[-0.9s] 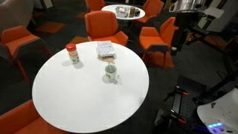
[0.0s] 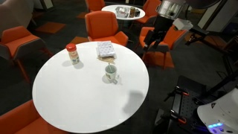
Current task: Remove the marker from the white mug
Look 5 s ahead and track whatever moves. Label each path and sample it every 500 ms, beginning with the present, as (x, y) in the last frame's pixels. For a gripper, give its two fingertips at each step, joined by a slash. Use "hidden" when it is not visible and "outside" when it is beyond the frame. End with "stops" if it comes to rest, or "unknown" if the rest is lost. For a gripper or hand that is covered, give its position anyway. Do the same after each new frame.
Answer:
gripper: (153, 48)/(145, 50) (128, 55)/(119, 57) (116, 60)/(109, 62) (113, 64)/(107, 66) (112, 67)/(110, 67) (112, 68)/(110, 68) (111, 69)/(110, 69) (111, 69)/(109, 70) (110, 70)/(109, 70) (108, 66)/(108, 66) (112, 61)/(112, 61)

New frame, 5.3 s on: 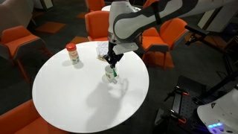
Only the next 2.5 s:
green and white marker: (114, 70) (117, 86) (114, 94) (113, 96) stops
gripper: (112, 66)/(112, 67) (115, 84)/(115, 84) (112, 92)/(112, 92) (114, 93)/(113, 94) (114, 87)/(108, 94) (116, 73)/(108, 81)

